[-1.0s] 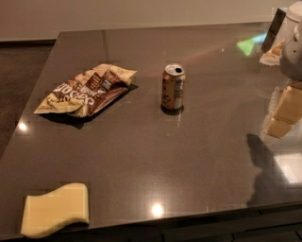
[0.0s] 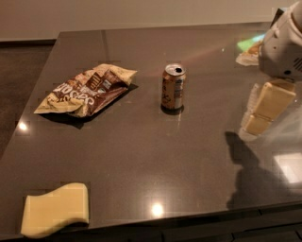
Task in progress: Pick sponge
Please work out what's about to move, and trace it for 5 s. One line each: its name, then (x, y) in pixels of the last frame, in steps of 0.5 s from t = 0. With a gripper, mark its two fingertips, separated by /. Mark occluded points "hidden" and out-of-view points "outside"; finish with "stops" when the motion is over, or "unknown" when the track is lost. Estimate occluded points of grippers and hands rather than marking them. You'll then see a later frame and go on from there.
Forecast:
robot gripper: (237, 60)/(244, 138) (199, 68)/(207, 149) (156, 81)/(168, 167) (129, 96)/(142, 185) (103, 112)/(118, 207) (80, 132)/(98, 232) (67, 145)/(85, 240) (60, 154)/(77, 240) (61, 161)/(75, 240) (63, 178)/(72, 228) (68, 181)/(74, 217)

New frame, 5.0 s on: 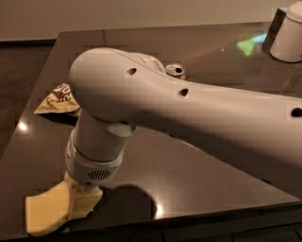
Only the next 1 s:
yellow sponge: (57, 207) (67, 186) (74, 160)
robot gripper: (68, 181)/(74, 217) (79, 162)/(85, 195) (86, 137)/(95, 168)

